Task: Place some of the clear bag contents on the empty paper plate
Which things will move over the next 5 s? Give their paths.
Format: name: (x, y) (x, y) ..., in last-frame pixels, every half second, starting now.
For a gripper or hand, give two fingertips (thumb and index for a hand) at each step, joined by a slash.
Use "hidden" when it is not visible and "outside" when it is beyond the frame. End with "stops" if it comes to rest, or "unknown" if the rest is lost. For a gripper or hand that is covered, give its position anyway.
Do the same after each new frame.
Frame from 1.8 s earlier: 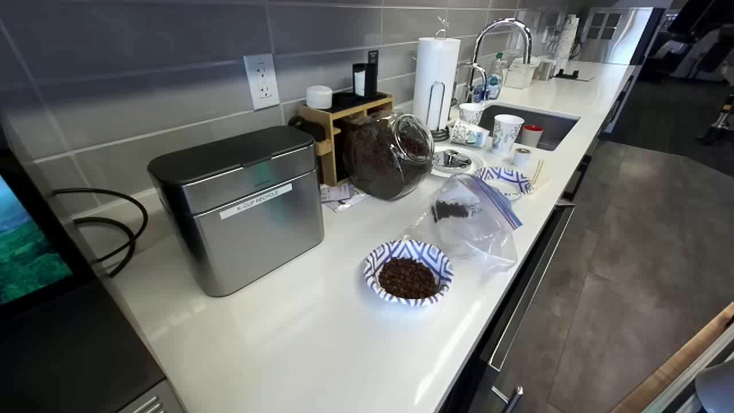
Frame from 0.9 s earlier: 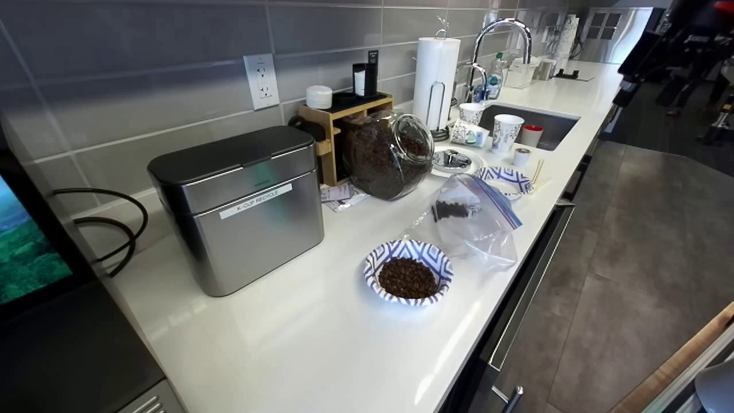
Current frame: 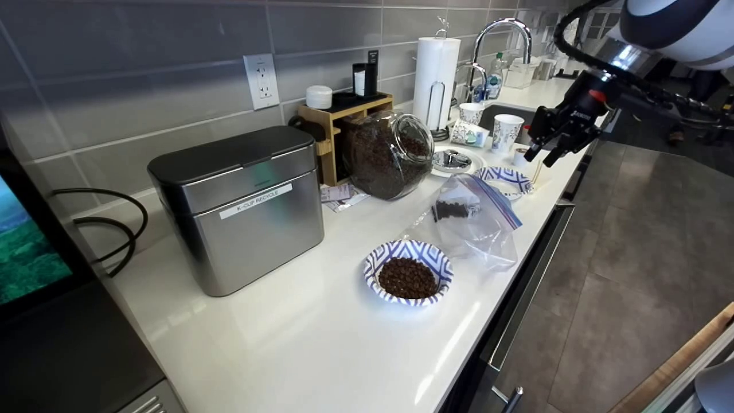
gripper: (547, 164)/(528, 159) (528, 173)/(524, 172) (522, 179)/(522, 179) (511, 183)/(510, 183) (485, 185)/(485, 184) (473, 190)/(472, 189) (482, 188)/(465, 180) (486, 187)/(460, 175) (482, 189)/(463, 179) (471, 190)/(467, 189) (476, 198)/(460, 193)

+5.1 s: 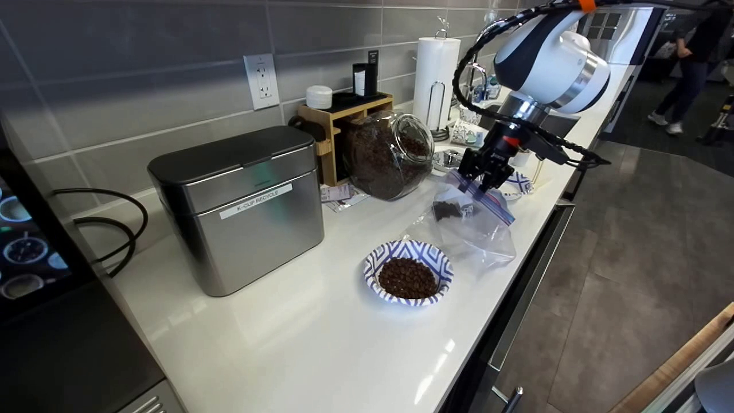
gripper: (475, 199)/(460, 195) (470, 201)/(456, 200) (466, 204)/(454, 204) (468, 206)/(454, 207) (464, 205)/(450, 207) (463, 207)/(449, 208) (458, 209)/(454, 210) (457, 209)/(455, 209) (458, 208)/(457, 208) (458, 200)/(457, 200) (459, 181)/(459, 181)

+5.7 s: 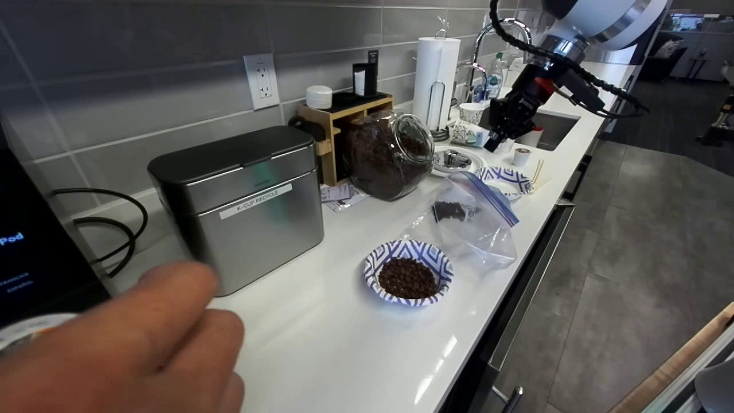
black bin lid: (232, 154) (227, 139) (221, 125) (227, 140) (232, 154) stops
white coffee pod: (39, 346) (139, 243) (240, 139) hidden hidden hidden hidden hidden hidden hidden hidden
hand on the right: (17, 361)/(143, 285) (122, 247)/(204, 215) (226, 132)/(264, 146) (107, 195)/(154, 186) (3, 252)/(59, 220) (3, 271)/(58, 221) (2, 272)/(64, 224) (2, 298)/(77, 243) outside outside outside
gripper: (489, 151)/(489, 150) (501, 156)/(501, 156) (518, 164)/(517, 164) (521, 169)/(520, 169) (526, 170)/(513, 172) (532, 166)/(504, 170) (501, 177)/(486, 175) (486, 184)/(486, 184) (476, 192)/(476, 192) (467, 198)/(463, 197) (466, 201)/(447, 196)

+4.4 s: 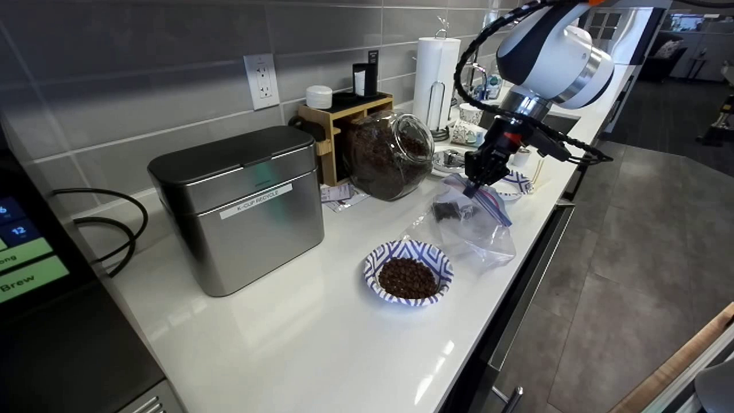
gripper: (468, 197)/(466, 196) (466, 201)/(450, 197) (465, 204)/(442, 199) (462, 208)/(446, 207) (465, 209)/(448, 210) (463, 209)/(448, 211) (457, 212)/(455, 212) (457, 212)/(455, 212) (458, 203)/(456, 204) (458, 183)/(455, 182) (475, 156)/(473, 155)

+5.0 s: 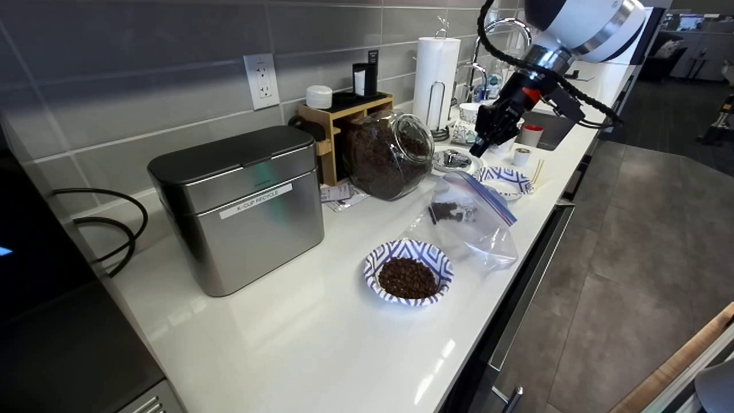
gripper: (475, 156)/(473, 155) (506, 149)/(504, 149) (513, 155)/(512, 155) (520, 159)/(513, 161) (528, 155)/(510, 160) (524, 157)/(507, 160) (493, 166)/(488, 165) (477, 178)/(477, 177) (472, 193)/(472, 193) (473, 194)/(473, 194) (479, 194)/(478, 194)

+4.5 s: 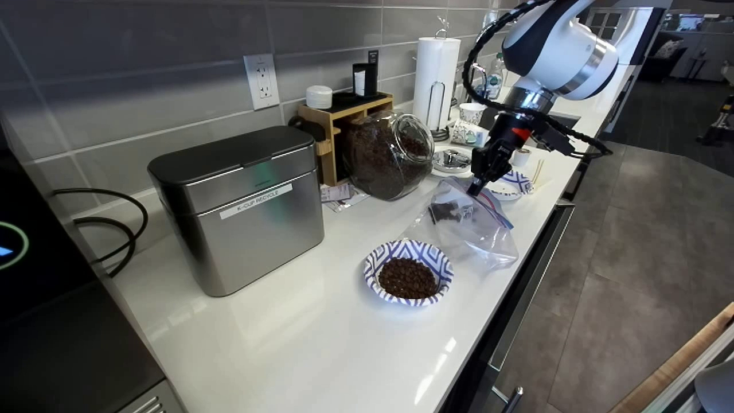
gripper: (473, 194)/(473, 194) (479, 194)/(478, 193) (485, 195)/(472, 192) (490, 193)/(469, 188) (476, 199)/(468, 198) (459, 201)/(459, 201) (449, 204)/(449, 204) (449, 207)/(441, 206) (452, 206)/(435, 205) (446, 210)/(440, 209) (444, 210)/(443, 210)

